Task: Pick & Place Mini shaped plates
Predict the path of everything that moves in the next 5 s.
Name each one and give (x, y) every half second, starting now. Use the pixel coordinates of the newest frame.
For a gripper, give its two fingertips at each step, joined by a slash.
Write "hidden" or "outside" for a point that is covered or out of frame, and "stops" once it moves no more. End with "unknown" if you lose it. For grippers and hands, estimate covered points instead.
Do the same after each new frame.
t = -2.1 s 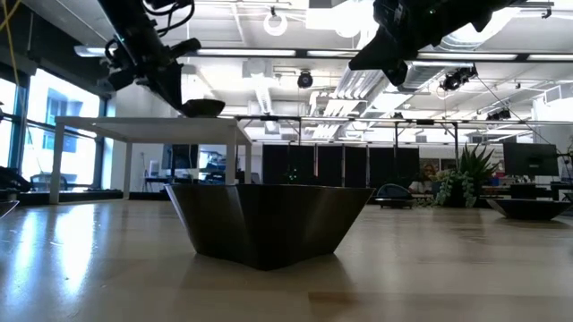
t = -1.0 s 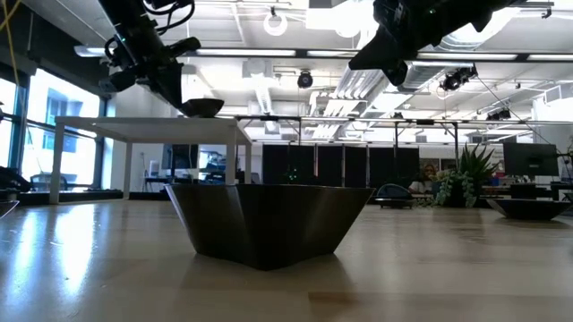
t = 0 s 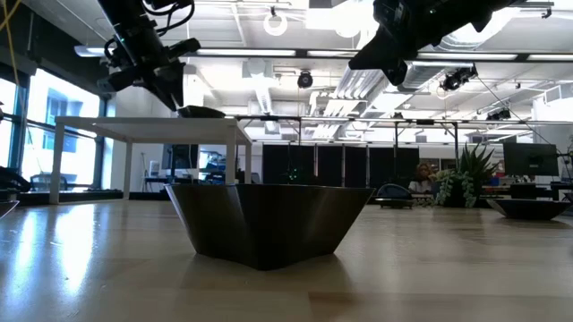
robot's left gripper: (176, 110)/(182, 107) (171, 89)/(173, 88) (159, 57)/(159, 57) (116, 75)/(116, 75) (54, 77)/(54, 77) outside outside outside outside outside outside
robot's right gripper: (350, 66)/(350, 66) (350, 67)/(350, 68) (348, 64)/(348, 64) (357, 63)/(357, 63) (357, 52)/(357, 52) (354, 46)/(354, 47) stops

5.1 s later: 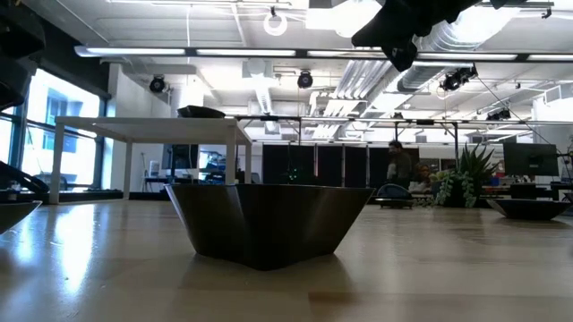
small black shallow plate: (5, 217) (40, 160) (75, 103) (109, 46) (190, 30) (201, 68) (199, 90) (199, 104) (200, 110) (201, 108) (203, 105)
robot's left gripper: outside outside outside (72, 63)/(72, 63) (183, 36)/(183, 36) (189, 72)/(189, 72) (185, 97)/(185, 97) (188, 103)/(188, 103) (189, 104)/(191, 101) (190, 103)/(191, 103) (191, 100)/(191, 100)

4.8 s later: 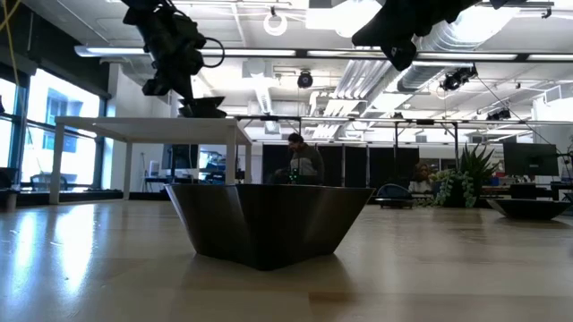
small black angular dish: hidden hidden hidden hidden hidden hidden hidden hidden hidden (307, 166) (274, 173)
robot's left gripper: (191, 100)/(191, 100) (191, 100)/(191, 100) (193, 102)/(196, 99) (191, 94)/(192, 93) (228, 45)/(228, 45) (227, 60)/(227, 59) (204, 57)/(205, 57) (201, 60)/(201, 60) (200, 61)/(200, 61) (200, 60)/(200, 60) (195, 63)/(195, 63)
robot's right gripper: (354, 42)/(354, 42) (354, 41)/(354, 42) (354, 41)/(354, 42) (354, 40)/(354, 40) (354, 92)/(354, 92) (338, 144)/(340, 146) (332, 182)/(338, 186) (329, 190)/(333, 192) (327, 188)/(327, 188) (334, 149)/(334, 149) (289, 165)/(289, 165)

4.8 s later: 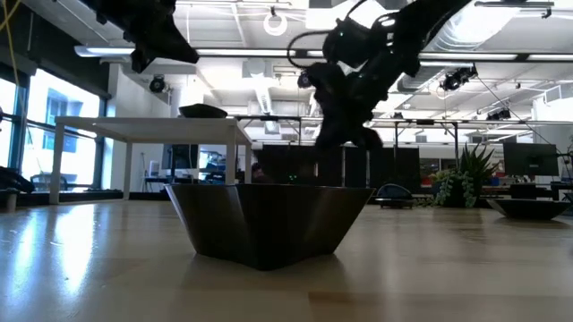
small black angular dish: (286, 161) (254, 191) hidden hidden hidden hidden hidden hidden hidden hidden (274, 54)
robot's left gripper: (198, 61)/(198, 61) (194, 62)/(194, 62) (193, 60)/(193, 60) (204, 99)/(204, 99) (203, 116)/(203, 115) (201, 147)/(201, 146) (189, 179)/(205, 171) (191, 195)/(204, 190) (198, 192)/(199, 191) (260, 83)/(260, 83) (242, 48)/(242, 48)
robot's right gripper: (312, 153)/(313, 153) (269, 182)/(269, 182) (270, 124)/(275, 131) (337, 118)/(337, 118) (381, 123)/(381, 124) stops

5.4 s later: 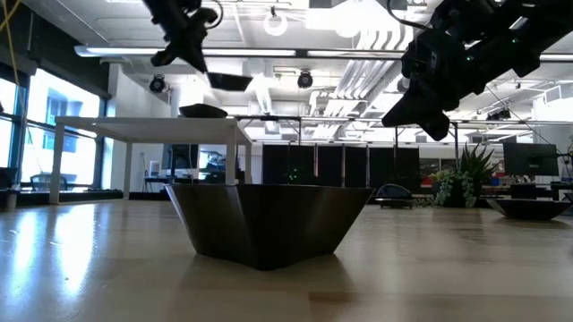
small black angular dish: (229, 81) (220, 98) (218, 114) hidden hidden hidden hidden hidden hidden hidden hidden
robot's left gripper: (207, 72)/(207, 72) (198, 90)/(198, 90) (196, 105)/(196, 105) (192, 108)/(194, 106) (195, 102)/(197, 101) (251, 34)/(251, 34) (298, 16)/(298, 16) (272, 12)/(272, 12) (243, 26)/(243, 26) (228, 24)/(228, 24) (221, 27)/(221, 27)
robot's right gripper: (383, 122)/(383, 123) (383, 123)/(383, 123) (383, 123)/(383, 123) (383, 123)/(383, 123) (383, 122)/(383, 122) (402, 110)/(402, 111) (423, 96)/(428, 104) (472, 95)/(472, 111) outside/(563, 140) outside outside

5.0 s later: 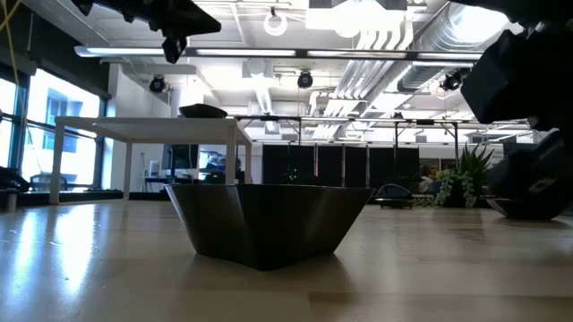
mini black shaped plate: hidden hidden hidden hidden hidden hidden (324, 64) (322, 63) (320, 62) (317, 56) (315, 48)
robot's left gripper: (221, 27)/(221, 27) (221, 27)/(221, 27) (221, 27)/(221, 27) (220, 30)/(220, 30) (218, 34)/(218, 34) (218, 33)/(218, 33) (222, 40)/(222, 40) (239, 42)/(241, 38) (274, 47)/(281, 39) (285, 42)/(293, 33) (298, 43)/(305, 32)
robot's right gripper: outside outside outside outside outside (400, 66)/(400, 67) (328, 71)/(328, 72) (330, 75)/(330, 76) (329, 69)/(329, 70) (325, 59)/(325, 60) (323, 51)/(324, 52)

